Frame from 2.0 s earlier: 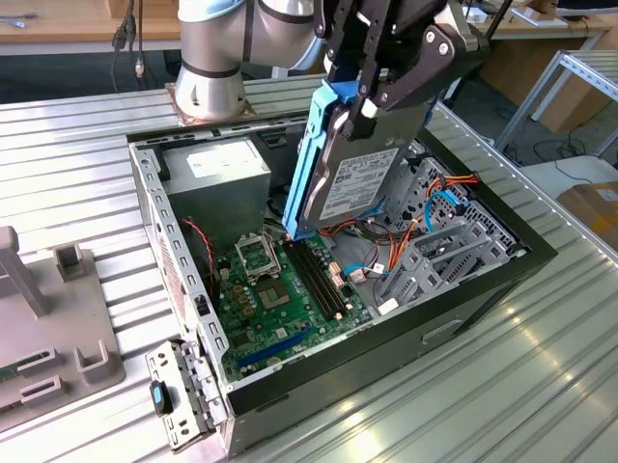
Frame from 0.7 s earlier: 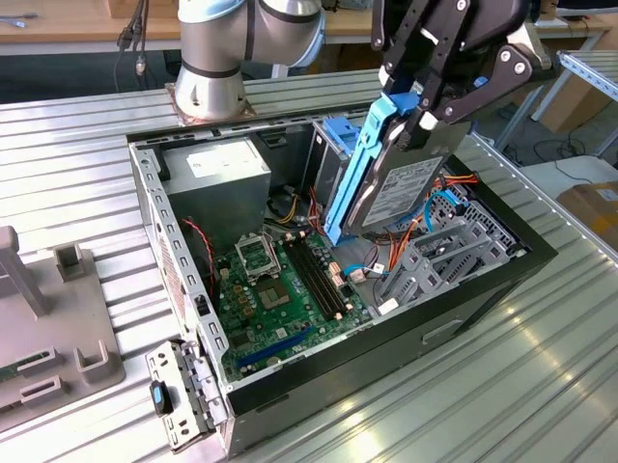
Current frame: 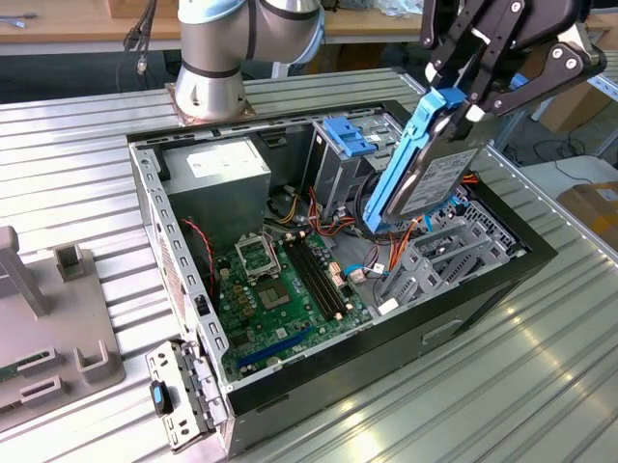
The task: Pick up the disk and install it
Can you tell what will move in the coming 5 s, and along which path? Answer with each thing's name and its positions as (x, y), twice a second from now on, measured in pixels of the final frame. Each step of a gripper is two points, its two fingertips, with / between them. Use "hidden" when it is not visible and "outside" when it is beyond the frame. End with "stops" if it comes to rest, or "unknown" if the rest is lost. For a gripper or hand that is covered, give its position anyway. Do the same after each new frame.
hard disk in blue caddy: (434, 162) (449, 166) (462, 169) (469, 171) (476, 172) (483, 174) (484, 177) (482, 182) (479, 186) (478, 189) (477, 191)
gripper: (440, 111)/(460, 132) (461, 115)/(482, 135) (478, 124)/(500, 144) (494, 123)/(515, 143) (505, 123)/(526, 142) (506, 126)/(527, 146) (503, 132)/(523, 151) (498, 139)/(518, 158) (496, 144)/(515, 163) (495, 146)/(514, 165) (493, 148)/(513, 167)

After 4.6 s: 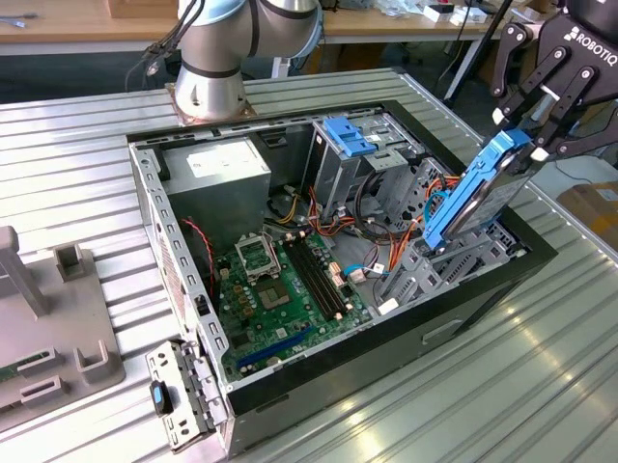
hard disk in blue caddy: (478, 190) (477, 192) (475, 194) (472, 195) (470, 198) (468, 201) (467, 202) (467, 202) (469, 202) (470, 203) (468, 208)
gripper: (494, 147)/(514, 166) (492, 150)/(512, 169) (490, 152)/(509, 171) (487, 154)/(505, 173) (484, 157)/(502, 176) (480, 162)/(498, 181) (479, 163)/(497, 182) (480, 162)/(498, 180) (483, 162)/(502, 180) (483, 165)/(501, 184) (480, 173)/(498, 192)

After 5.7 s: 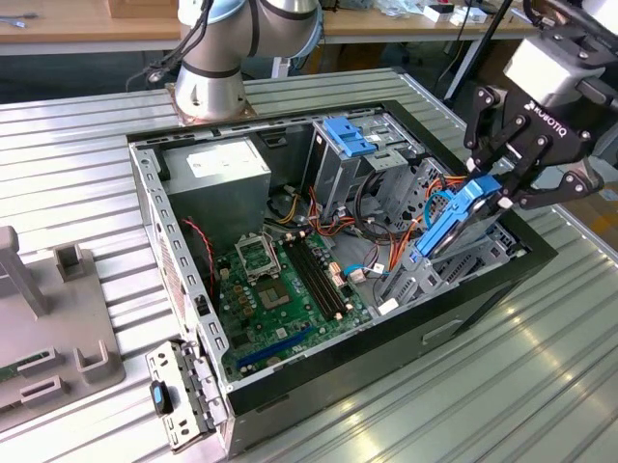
hard disk in blue caddy: (458, 224) (453, 231) (451, 235) (451, 237) (454, 234) (455, 232) (455, 232) (445, 248) (436, 264) stops
gripper: (471, 192)/(487, 211) (464, 204)/(480, 222) (459, 211)/(475, 229) (459, 211)/(475, 229) (464, 205)/(480, 223) (465, 203)/(481, 221) (466, 203)/(482, 221) (464, 201)/(483, 223) (463, 200)/(484, 224) (468, 199)/(489, 222) (466, 204)/(486, 227)

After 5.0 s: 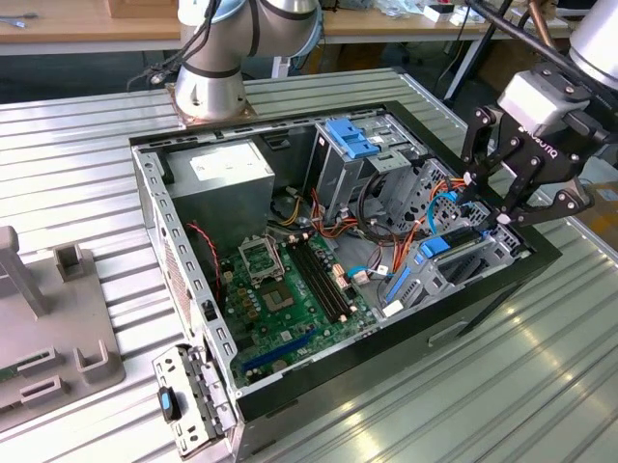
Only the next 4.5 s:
gripper: (466, 204)/(486, 227) (468, 202)/(488, 224) (469, 196)/(488, 217) (470, 195)/(490, 216) (471, 194)/(490, 215) (471, 194)/(490, 215) (471, 194)/(490, 215) (470, 190)/(489, 211) (471, 186)/(490, 207) (475, 183)/(494, 204)

